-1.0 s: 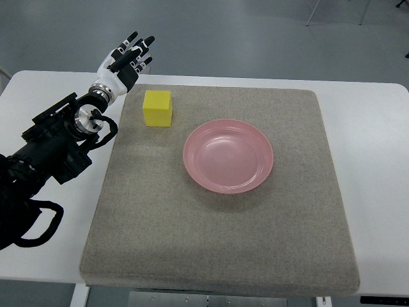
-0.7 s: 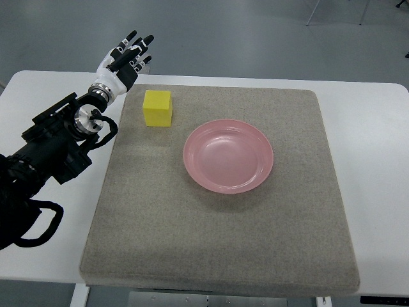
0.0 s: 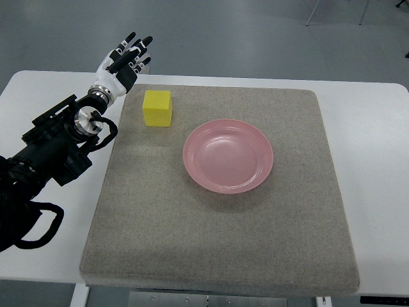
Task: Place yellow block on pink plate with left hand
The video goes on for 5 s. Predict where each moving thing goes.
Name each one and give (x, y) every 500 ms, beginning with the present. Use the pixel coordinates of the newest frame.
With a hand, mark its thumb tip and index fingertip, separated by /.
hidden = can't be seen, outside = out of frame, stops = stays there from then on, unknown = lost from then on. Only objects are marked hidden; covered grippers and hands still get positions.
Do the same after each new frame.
yellow block: (157, 108) (157, 108) (157, 108) (157, 108) (157, 108) (157, 108) (157, 108) (157, 109) (158, 108) (180, 98) (218, 115)
black and white robot hand: (151, 38)/(134, 33) (149, 40)/(132, 36) (170, 52)/(154, 38) (179, 72)/(169, 43) (175, 96)/(179, 58) (150, 109)/(172, 71) (145, 120)/(172, 85) (148, 125)/(172, 93) (151, 120)/(169, 93) (173, 110)/(190, 80) (208, 127)/(232, 97)

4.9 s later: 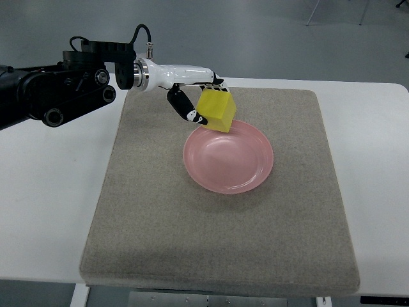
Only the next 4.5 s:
yellow block: (216, 110) (228, 137) (230, 144) (232, 148) stops
black and white robot hand: (206, 123)/(229, 93) (219, 149)/(242, 121) (218, 155)/(244, 128) (215, 157)/(244, 128) (200, 144)/(230, 110) (169, 108)/(186, 68) (151, 80)/(147, 38) (136, 60)/(113, 38) (128, 53)/(106, 41) (137, 46)/(116, 34)

